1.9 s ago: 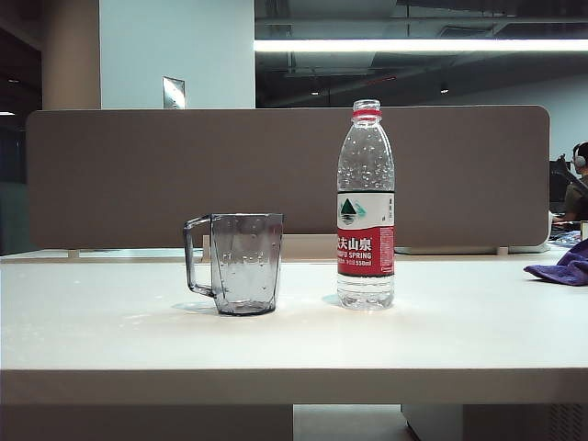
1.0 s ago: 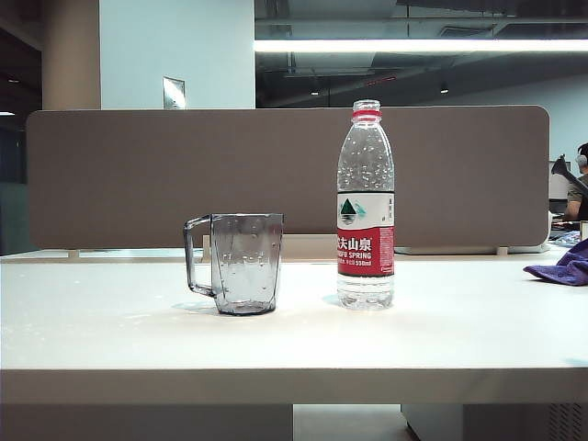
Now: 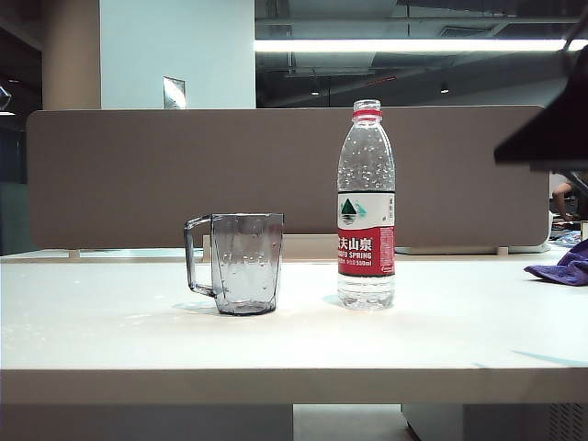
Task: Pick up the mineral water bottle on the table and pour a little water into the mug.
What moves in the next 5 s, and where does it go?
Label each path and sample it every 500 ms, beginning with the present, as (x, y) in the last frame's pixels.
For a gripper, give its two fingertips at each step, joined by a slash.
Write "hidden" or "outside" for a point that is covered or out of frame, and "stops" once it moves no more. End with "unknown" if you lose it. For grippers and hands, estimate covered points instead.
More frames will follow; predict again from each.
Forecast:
clear water bottle with red label: (366, 208) (366, 208) (366, 208) (366, 208) (366, 208) (368, 208) (367, 208) (365, 208) (356, 207) (368, 189) (357, 175)
robot's right gripper: (505, 143)/(539, 150) (441, 182)/(502, 185) (380, 202)/(440, 208) (353, 216)/(410, 222) (338, 227)/(392, 231) (332, 227)/(379, 233) (336, 228)/(372, 232) (339, 231)/(366, 231) (333, 233)/(359, 229) (352, 202)/(371, 186) (359, 203)/(368, 179)

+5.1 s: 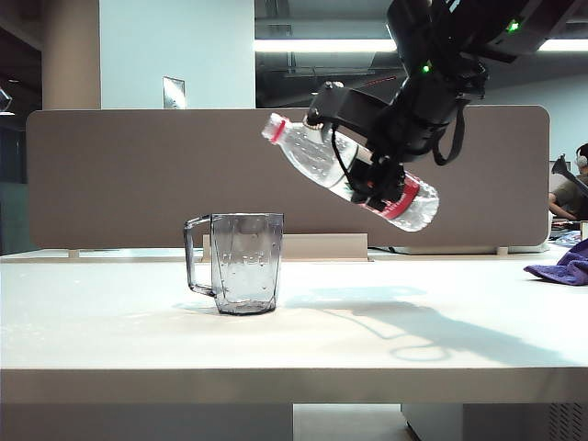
clear water bottle with red label: (352, 172) (350, 178) (347, 180) (341, 160) (338, 151) (341, 151) (336, 160) (326, 187) (327, 203) stops
robot's right gripper: (350, 199)/(359, 174) (350, 206)/(355, 180) (356, 205)/(352, 176) (351, 183)/(344, 154) (348, 167)/(340, 137) (350, 167)/(341, 137) (350, 172)/(344, 142) (321, 216)/(335, 195) (303, 229)/(330, 225) (302, 226)/(329, 229) (299, 222)/(328, 225)

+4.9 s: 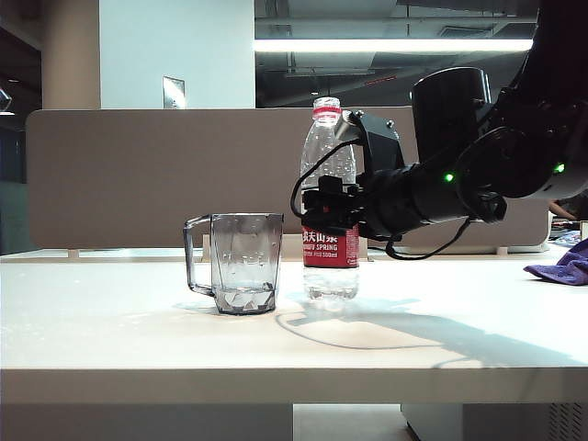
robot's right gripper: (301, 222)/(329, 225) (295, 230)/(324, 233) (287, 235)/(324, 240) (284, 252)/(334, 257) (310, 233)/(363, 240) (433, 170)/(434, 171) (518, 214)/(519, 214) (586, 289)/(586, 289) outside outside outside

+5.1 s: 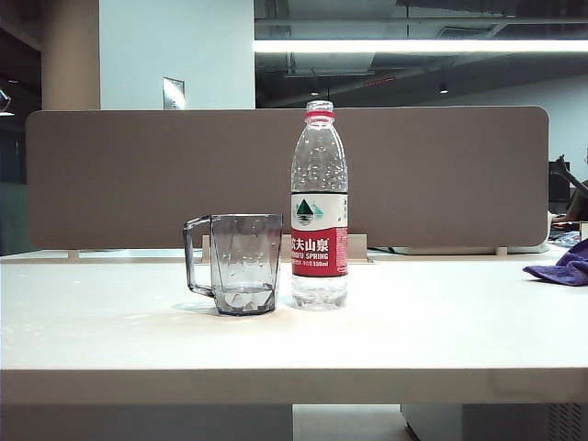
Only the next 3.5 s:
robot's left gripper: (20, 112)/(20, 112) (20, 111)/(20, 111) (16, 104)/(16, 104) outside outside outside stops

